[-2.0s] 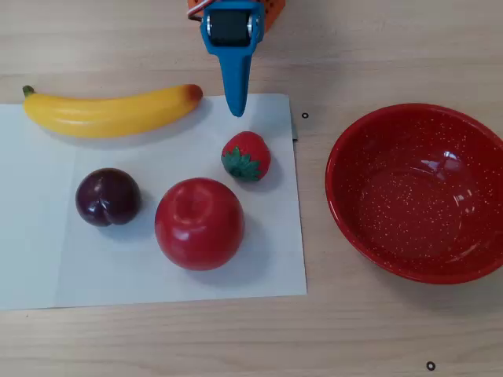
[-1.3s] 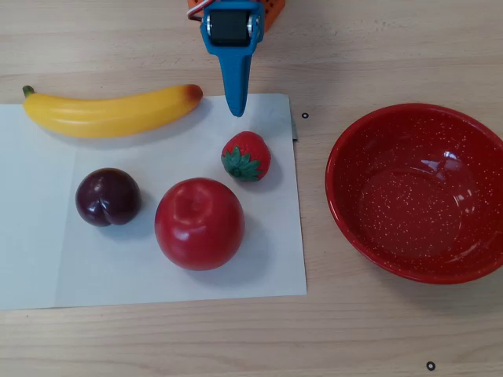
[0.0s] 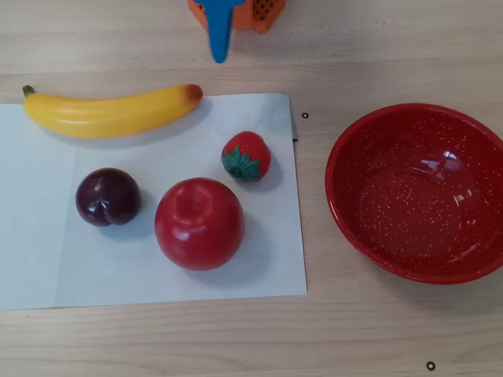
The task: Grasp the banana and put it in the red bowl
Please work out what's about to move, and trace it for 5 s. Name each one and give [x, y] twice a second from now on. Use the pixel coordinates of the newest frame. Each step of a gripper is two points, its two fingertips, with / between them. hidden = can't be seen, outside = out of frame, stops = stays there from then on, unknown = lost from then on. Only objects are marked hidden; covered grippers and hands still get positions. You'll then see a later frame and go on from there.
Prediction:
yellow banana: [112, 115] [112, 115] [112, 115] [112, 115] [112, 115] [112, 115] [112, 115] [111, 111] [111, 99] [114, 82] [117, 65]
blue robot gripper: [219, 61]/[220, 57] [168, 49]/[171, 45] [120, 60]/[127, 54] [104, 112]/[113, 68] [98, 150]/[107, 81] [95, 162]/[107, 93] [106, 170]/[115, 99] [113, 153]/[114, 98] [116, 135]/[115, 91] [120, 123]/[121, 77] [124, 111]/[127, 64]

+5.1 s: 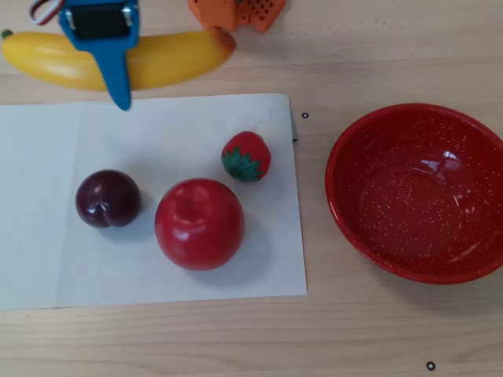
yellow banana: [118, 62] [225, 71] [339, 60] [387, 102] [403, 134] [419, 167] [428, 188] stops
blue robot gripper: [125, 108]/[128, 61] [254, 116]/[247, 68] [382, 99]/[357, 57] [434, 127]/[399, 87] [430, 124]/[403, 95] [426, 120]/[407, 104] [388, 94]/[378, 86] [300, 32]/[298, 28] [255, 41]/[254, 37] [240, 94]/[240, 90] [243, 130]/[243, 124]

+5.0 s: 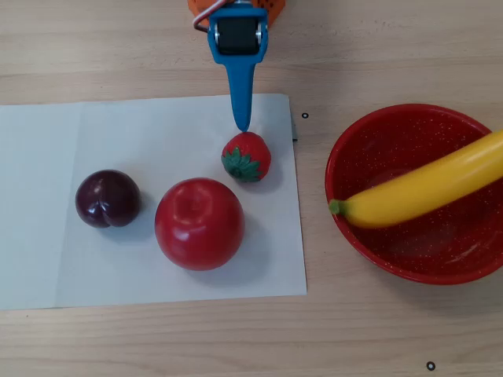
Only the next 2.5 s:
blue robot gripper: [243, 130]/[243, 124] [237, 119]/[237, 114] [234, 115]/[234, 111] [236, 115]/[236, 111] stops

